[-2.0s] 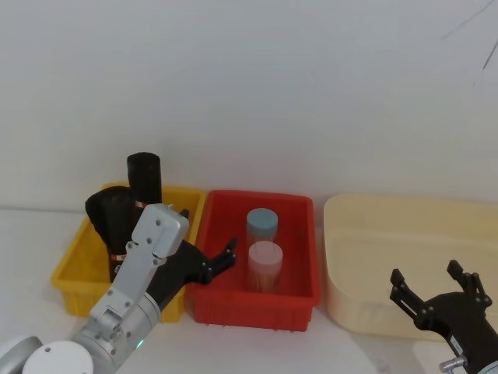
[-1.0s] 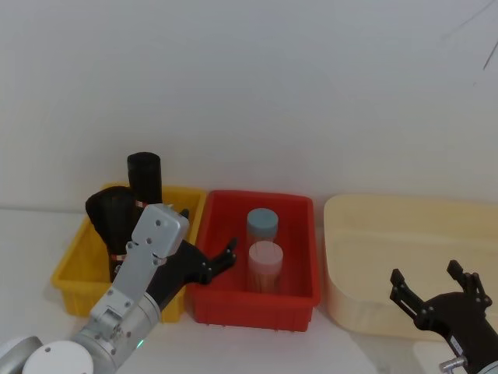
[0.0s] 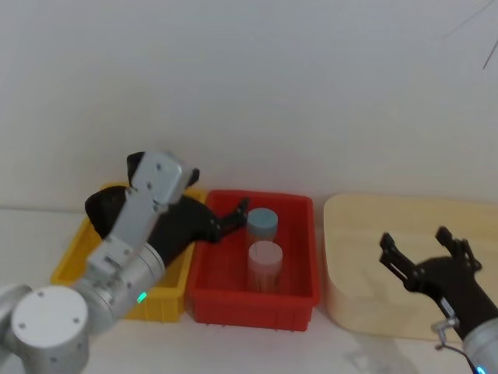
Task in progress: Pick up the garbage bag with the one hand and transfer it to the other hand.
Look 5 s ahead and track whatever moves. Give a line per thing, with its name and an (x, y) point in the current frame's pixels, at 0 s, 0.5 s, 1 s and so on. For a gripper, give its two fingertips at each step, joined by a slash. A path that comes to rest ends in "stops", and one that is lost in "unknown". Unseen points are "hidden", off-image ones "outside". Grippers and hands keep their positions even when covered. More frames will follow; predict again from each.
left gripper: (195, 171)/(246, 201) (132, 137)/(184, 162) (54, 161)/(106, 182) (47, 190)/(94, 208) (58, 205)/(100, 225) (73, 206)/(108, 232) (92, 206)/(123, 234) (111, 200)/(143, 224) (122, 195)/(153, 218) (126, 194)/(156, 216) (130, 193)/(158, 215)
right gripper: (386, 236)/(441, 230) (321, 188)/(373, 181) (259, 188)/(310, 178) (244, 201)/(294, 188) (238, 206)/(289, 193) (235, 212)/(285, 199) (236, 219)/(284, 206) (237, 230)/(284, 217) (239, 240)/(284, 226) (241, 249)/(286, 233) (244, 256)/(285, 241)

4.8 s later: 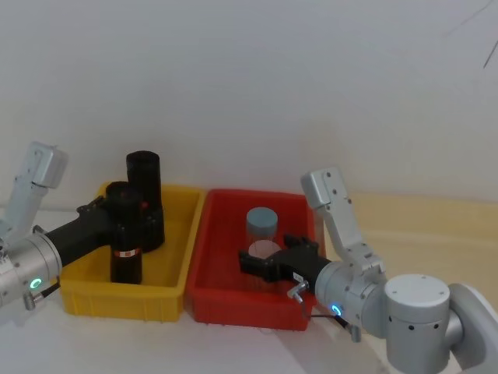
black garbage bag roll: (125, 232) (126, 232) (127, 233) (129, 234) (142, 196) (178, 131) (261, 119) (345, 108) (384, 113) (397, 117) (401, 117)
pink-lidded toothpick jar: (265, 267) (265, 267) (265, 267) (265, 267) (271, 232) (318, 169) (397, 172) (476, 175) (459, 247) (452, 275) (456, 276)
left gripper: (128, 192)/(158, 216) (133, 195)/(158, 213) (135, 196)/(157, 211) (135, 196)/(154, 210) (145, 154)/(164, 171) (182, 89)/(204, 107) (268, 78)/(289, 95) (354, 66)/(373, 84) (396, 73)/(416, 91) (412, 76)/(431, 96) (415, 76)/(434, 97)
right gripper: (242, 254)/(287, 238) (246, 259)/(283, 245) (248, 263)/(280, 250) (249, 263)/(280, 251) (256, 224)/(289, 212) (301, 159)/(337, 149) (380, 162)/(417, 153) (459, 164)/(496, 158) (469, 181)/(496, 175) (454, 182)/(496, 176) (431, 172)/(484, 161)

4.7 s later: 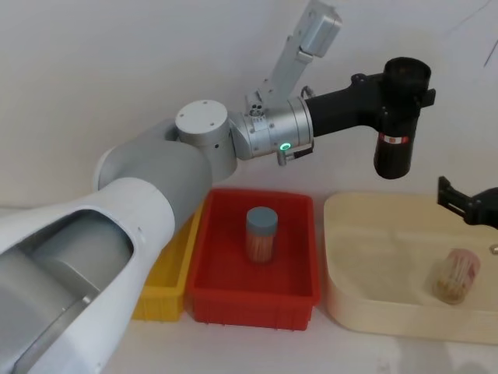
black garbage bag roll: (400, 118) (402, 116) (405, 115) (407, 114) (409, 111) (409, 111) (411, 113) (430, 162) (438, 232) (447, 240) (428, 236)
pink-lidded toothpick jar: (456, 276) (455, 276) (454, 275) (454, 275) (454, 275) (454, 275) (454, 275) (454, 275) (454, 275) (454, 274) (447, 270)
left gripper: (415, 76)/(433, 97) (416, 76)/(435, 97) (417, 76)/(436, 97) (418, 76)/(437, 97) (418, 76)/(437, 97) (418, 76)/(437, 97) (416, 75)/(439, 99) (412, 73)/(443, 105) stops
right gripper: (443, 180)/(496, 173) (423, 166)/(475, 154) (403, 152)/(452, 135) (384, 138)/(430, 115) (389, 130)/(426, 114) (391, 129)/(426, 113) (394, 131)/(430, 114) (410, 133)/(448, 122) (422, 136)/(473, 130) (425, 140)/(483, 134) (426, 140)/(484, 136)

